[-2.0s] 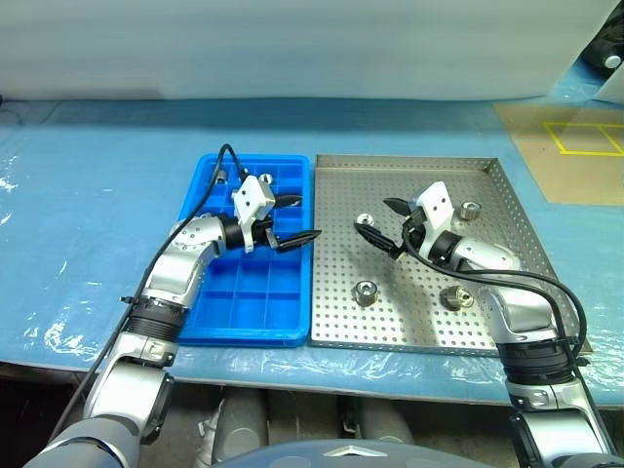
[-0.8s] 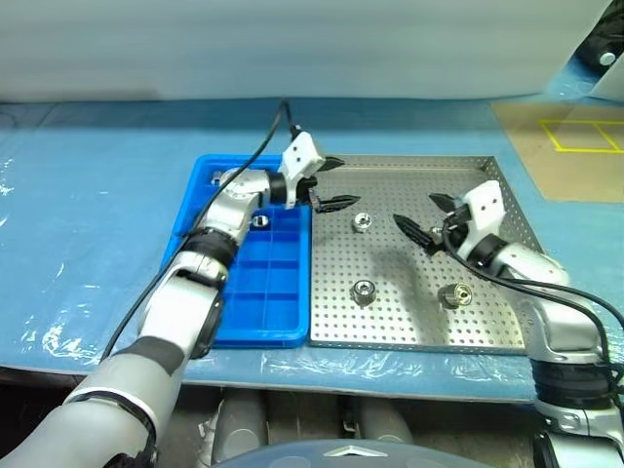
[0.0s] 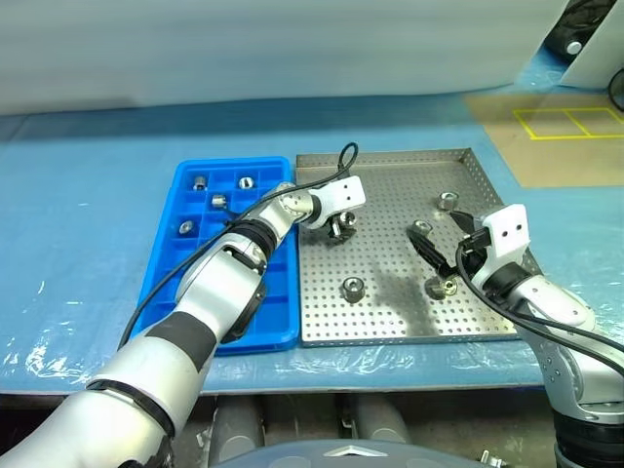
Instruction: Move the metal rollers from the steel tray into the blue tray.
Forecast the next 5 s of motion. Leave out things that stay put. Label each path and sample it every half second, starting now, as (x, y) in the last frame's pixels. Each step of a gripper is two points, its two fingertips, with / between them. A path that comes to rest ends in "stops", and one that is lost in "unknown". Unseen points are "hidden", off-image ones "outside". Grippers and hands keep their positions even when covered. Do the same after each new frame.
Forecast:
metal roller: (347, 220) (341, 220) (333, 219) (321, 206) (258, 214) (218, 244) (218, 253) (220, 260) hidden (175, 283) (164, 292)
metal roller: (353, 290) (348, 288) (342, 286) (348, 289) (370, 294) (390, 300) (389, 300) (388, 299) (373, 295) (351, 289) (340, 286)
metal roller: (442, 287) (435, 282) (428, 276) (436, 281) (458, 294) hidden hidden hidden (460, 298) (438, 286) (427, 276)
metal roller: (420, 230) (412, 227) (403, 223) (407, 223) hidden (473, 253) (472, 253) (472, 254) hidden (417, 229) (402, 223)
metal roller: hidden hidden (467, 245) hidden hidden (542, 292) (540, 292) (540, 292) hidden hidden (467, 244)
metal roller: (448, 201) (437, 198) (427, 194) (438, 195) (476, 211) (507, 227) (505, 227) (506, 228) (482, 216) (445, 200) (427, 194)
left gripper: (355, 209)/(343, 238) (347, 212)/(340, 234) (338, 213)/(335, 230) (329, 197)/(332, 218) (267, 202)/(268, 226) (224, 231)/(233, 257) (216, 234)/(230, 267) (211, 228)/(227, 269) (296, 216)/(304, 258) (367, 244)/(359, 287) (362, 274)/(348, 313)
right gripper: (449, 212)/(407, 228) (454, 212)/(411, 228) (457, 207)/(412, 223) (425, 195)/(386, 214) (345, 179)/(321, 206) (272, 204)/(266, 244) (276, 207)/(270, 246) (282, 209)/(274, 247) (359, 197)/(338, 229) (433, 228)/(397, 252) (446, 238)/(407, 257)

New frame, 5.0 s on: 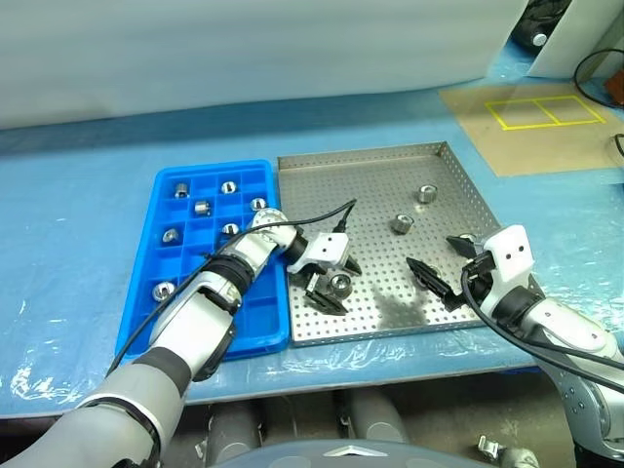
metal roller: (164, 292) (162, 296) (160, 296) (181, 283) (214, 261) (209, 264) (205, 267) hidden (160, 296) (136, 320) (128, 332)
metal roller: (340, 286) (337, 286) (338, 251) (285, 217) (232, 226) (233, 233) (234, 239) hidden (192, 261) (167, 279) (157, 288)
metal roller: (427, 276) (423, 274) (424, 274) (446, 289) hidden hidden hidden (457, 295) (423, 276) (398, 263) (391, 260)
metal roller: (402, 223) (397, 223) (398, 223) hidden hidden hidden hidden (437, 236) hidden (371, 213) (360, 213)
metal roller: (467, 244) (461, 242) (462, 242) hidden (532, 285) hidden hidden hidden (462, 242) (431, 226) (419, 220)
metal roller: (427, 194) (421, 193) (421, 193) (450, 202) (497, 222) (491, 219) (485, 216) hidden (421, 192) (389, 182) (376, 179)
left gripper: (362, 274)/(348, 313) (356, 280)/(347, 305) (357, 244)/(354, 266) (299, 206)/(302, 230) (242, 213)/(251, 233) (270, 202)/(279, 227) (297, 192)/(308, 220) (352, 187)/(359, 220) (423, 236)/(425, 273) (405, 242)/(407, 273) (400, 249)/(401, 284)
right gripper: (446, 238)/(407, 257) (443, 236)/(403, 255) (423, 228)/(387, 250) (362, 188)/(338, 217) (305, 188)/(295, 225) (334, 189)/(318, 223) (363, 189)/(341, 221) (409, 199)/(378, 225) (481, 234)/(433, 253) (506, 247)/(453, 261) (507, 247)/(454, 260)

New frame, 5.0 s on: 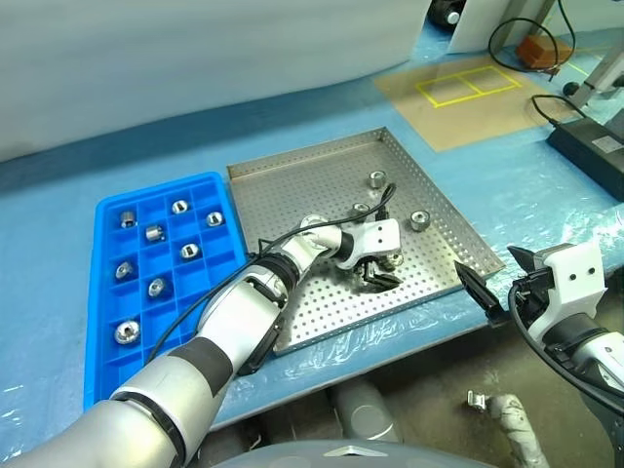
metal roller: (128, 332) (125, 338) (125, 338) (148, 316) (192, 281) (218, 264) (214, 265) (209, 266) (205, 268) hidden hidden
metal roller: (157, 288) (154, 292) (154, 292) (179, 275) (212, 255) hidden (248, 239) (244, 240) (240, 240) (230, 243) (223, 244)
metal roller: (391, 260) (390, 265) (407, 231) (329, 219) (275, 224) (243, 253) (228, 290) (229, 308) (227, 310) (221, 315) (215, 317)
metal roller: (360, 213) (357, 213) hidden (361, 213) hidden hidden (467, 250) (464, 250) hidden (440, 240) (434, 236)
metal roller: (419, 220) (416, 219) (416, 219) (420, 221) hidden (538, 288) (534, 287) (530, 287) hidden hidden hidden
metal roller: (376, 179) (372, 179) (372, 179) (405, 188) (465, 207) (503, 224) (499, 223) (494, 223) (488, 219) (475, 212) hidden
left gripper: (400, 249)/(401, 284) (397, 254)/(398, 279) (413, 221)/(419, 246) (335, 207)/(339, 233) (281, 213)/(285, 239) (250, 242)/(254, 268) (233, 274)/(239, 303) (238, 265)/(245, 302) (283, 228)/(290, 262) (329, 196)/(337, 227) (336, 204)/(342, 236)
right gripper: (507, 247)/(454, 260) (504, 244)/(450, 258) (480, 231)/(432, 249) (409, 199)/(374, 223) (331, 186)/(311, 218) (299, 196)/(285, 231) (296, 200)/(284, 237) (307, 198)/(293, 234) (354, 191)/(333, 221) (405, 178)/(373, 204) (434, 210)/(400, 227)

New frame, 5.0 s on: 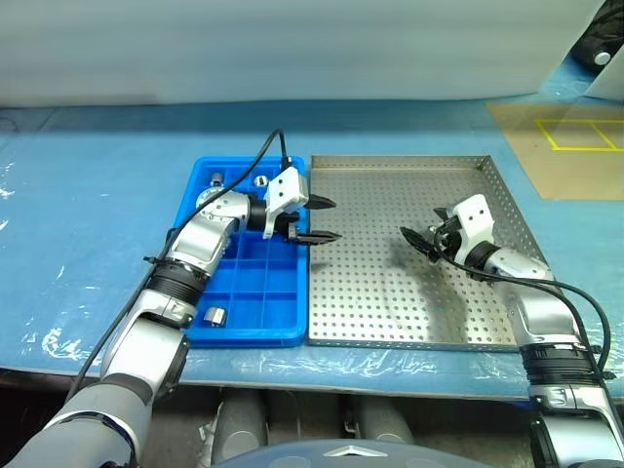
metal roller: hidden hidden hidden (186, 277) (203, 267) (205, 265) (205, 265) hidden (169, 286) hidden hidden
metal roller: (223, 244) hidden (223, 244) (222, 246) (239, 239) (242, 238) (242, 238) (220, 245) hidden hidden hidden
metal roller: (215, 317) (215, 317) (215, 317) (213, 319) (227, 310) (229, 308) (229, 308) (212, 319) hidden (204, 327) (204, 327)
metal roller: (434, 236) (433, 235) (431, 233) (371, 198) (311, 209) (306, 246) (298, 251) (285, 254) (273, 255) stops
metal roller: hidden hidden hidden hidden (524, 281) (527, 283) (527, 282) hidden (480, 252) (480, 252) (473, 250)
metal roller: hidden (464, 209) (464, 209) (465, 208) (488, 218) (491, 220) (490, 219) (464, 208) (445, 200) stops
left gripper: (336, 204)/(342, 236) (333, 209)/(339, 240) (320, 212)/(325, 243) (267, 193)/(274, 225) (229, 214)/(240, 245) (231, 219)/(242, 250) (265, 208)/(278, 239) (324, 206)/(331, 238) (355, 213)/(360, 245) (353, 217)/(357, 250) (342, 220)/(347, 253)
right gripper: (434, 210)/(400, 227) (440, 219)/(407, 235) (428, 223)/(407, 234) (364, 184)/(348, 198) (296, 198)/(292, 218) (295, 217)/(289, 251) (334, 188)/(318, 216) (471, 202)/(434, 219) (497, 234)/(461, 248) (490, 242)/(454, 253) (475, 240)/(453, 250)

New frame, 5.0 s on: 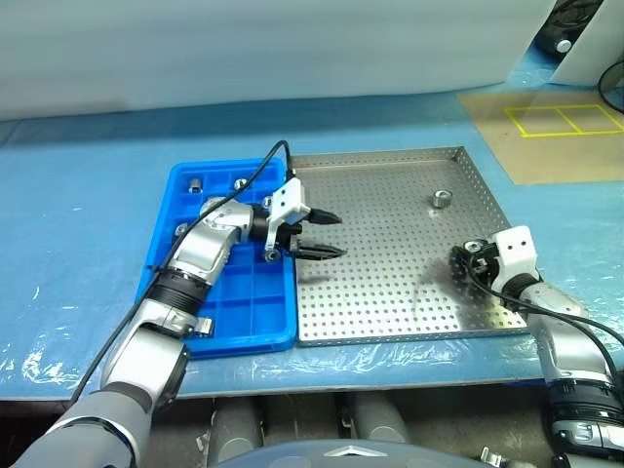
metal roller: hidden (175, 284) (190, 276) (204, 268) (215, 261) (216, 261) (197, 270) hidden hidden hidden hidden
metal roller: hidden (212, 250) (226, 244) (240, 239) (252, 235) (253, 235) (232, 240) hidden hidden hidden hidden
metal roller: (204, 327) (206, 325) (217, 318) (229, 311) (238, 306) (239, 305) (222, 312) (214, 315) stops
metal roller: (272, 255) (276, 255) hidden hidden hidden (314, 250) (294, 251) (285, 251) stops
metal roller: (473, 250) (388, 208) (346, 226) (304, 244) (271, 258) (281, 271) (254, 277) (246, 279) stops
metal roller: (442, 199) (451, 202) (470, 211) (489, 220) (504, 227) (504, 227) hidden hidden (462, 207) (463, 206) (457, 200)
left gripper: (342, 220)/(347, 253) (292, 214)/(296, 246) (264, 222)/(272, 254) (237, 230)/(248, 262) (215, 236)/(230, 267) (241, 216)/(252, 248) (321, 194)/(331, 225) (330, 204)/(338, 235) (325, 213)/(333, 244) (322, 214)/(330, 245) (319, 211)/(327, 243)
right gripper: (475, 240)/(453, 250) (384, 197)/(368, 211) (339, 217)/(328, 234) (294, 237)/(289, 257) (258, 253)/(257, 275) (283, 214)/(278, 241) (392, 159)/(369, 173) (448, 159)/(419, 169) (475, 169)/(448, 182) (473, 183)/(449, 196) (461, 188)/(441, 197)

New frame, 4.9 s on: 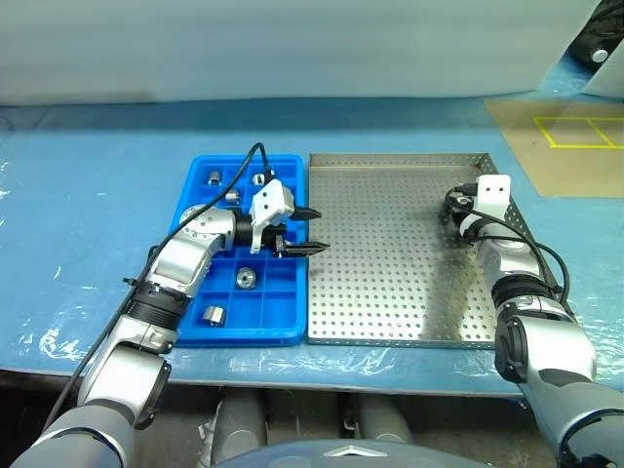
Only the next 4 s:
metal roller: hidden (186, 275) (189, 274) (210, 263) (218, 258) hidden (208, 262) (203, 265) (200, 266)
metal roller: hidden (222, 243) hidden (254, 233) (254, 233) (253, 234) (248, 234) hidden hidden
metal roller: (215, 316) (215, 316) (215, 316) (233, 306) (240, 302) (239, 302) (231, 305) (227, 307) (224, 308)
metal roller: (285, 251) (285, 251) (288, 252) (307, 251) (311, 249) (311, 249) (306, 250) (301, 250) (297, 250)
metal roller: (246, 279) (246, 279) (249, 280) (267, 274) (275, 272) (273, 272) (266, 273) (261, 274) (257, 275)
metal roller: (463, 205) (431, 181) (350, 189) (322, 262) (309, 298) (306, 303) (300, 304) (295, 304) (293, 304)
left gripper: (322, 214)/(330, 246) (307, 199)/(315, 230) (282, 216)/(292, 248) (256, 264)/(268, 299) (250, 275)/(263, 312) (266, 241)/(278, 276) (279, 209)/(293, 239) (286, 205)/(299, 233) (290, 203)/(302, 230)
right gripper: (468, 192)/(449, 203) (435, 170)/(412, 175) (341, 181)/(329, 192) (305, 260)/(307, 278) (286, 286)/(295, 312) (307, 242)/(309, 268) (341, 206)/(331, 227) (355, 201)/(341, 220) (364, 198)/(346, 215)

